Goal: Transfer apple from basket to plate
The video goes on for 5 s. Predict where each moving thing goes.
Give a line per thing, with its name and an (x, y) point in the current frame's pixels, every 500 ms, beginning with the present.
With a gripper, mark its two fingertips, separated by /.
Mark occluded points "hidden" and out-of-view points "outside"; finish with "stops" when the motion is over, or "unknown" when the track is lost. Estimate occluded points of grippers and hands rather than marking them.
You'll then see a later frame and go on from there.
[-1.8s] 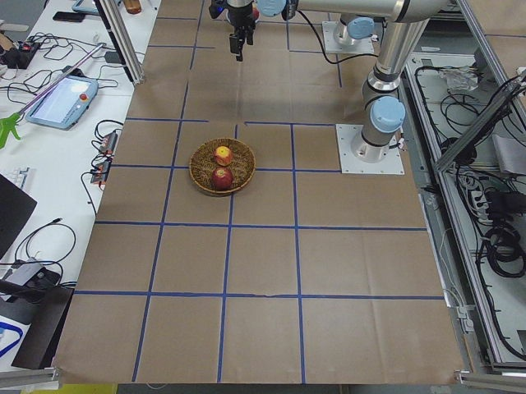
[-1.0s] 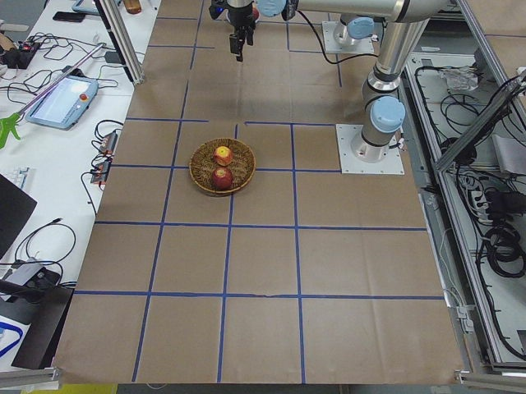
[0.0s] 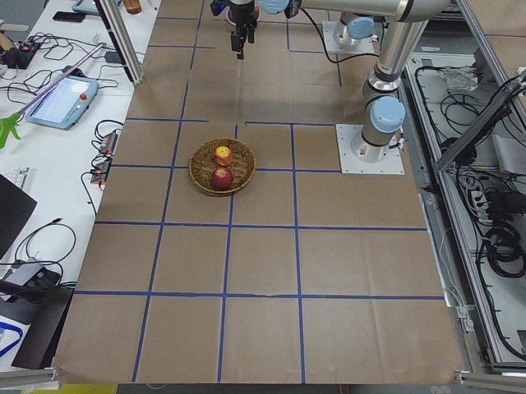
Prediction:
red-yellow apple: (223, 155) (223, 155) (223, 155) (223, 155) (223, 155) (223, 155) (222, 154) (221, 147) (218, 112) (226, 91) (233, 79)
robot's left gripper: (241, 60)/(251, 45) (236, 63)/(246, 48) (222, 99)/(233, 84) (221, 138)/(231, 122) (216, 151)/(228, 136) (214, 163)/(226, 148) (221, 165)/(232, 151) (219, 157)/(226, 148) (214, 120)/(221, 113) (226, 92)/(233, 85) (233, 84)/(239, 78)

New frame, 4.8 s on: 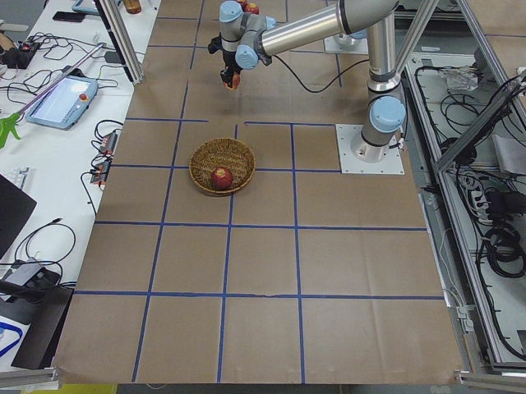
robot's left gripper: (232, 86)/(238, 79) (234, 81)/(240, 75) (236, 82)/(242, 76) (231, 79)/(241, 69) (225, 68)/(235, 55) (234, 70)/(240, 54) (236, 75)/(242, 59) stops
robot's right gripper: outside outside outside outside outside outside (233, 10)/outside (227, 46)/(229, 33) (227, 72)/(229, 59) (234, 82)/(235, 69) (236, 85)/(237, 73)

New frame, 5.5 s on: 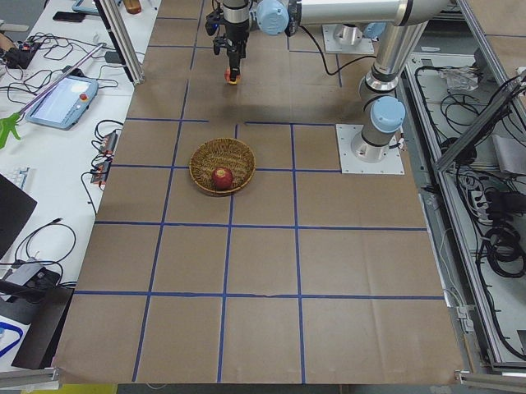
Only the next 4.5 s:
red-yellow apple: (233, 76) (226, 51) hidden hidden hidden hidden hidden hidden hidden hidden
robot's right gripper: (233, 80)/(234, 72) (225, 58)/(227, 50) (223, 13)/(224, 6) outside outside (242, 0)/outside (243, 3)/outside outside outside outside

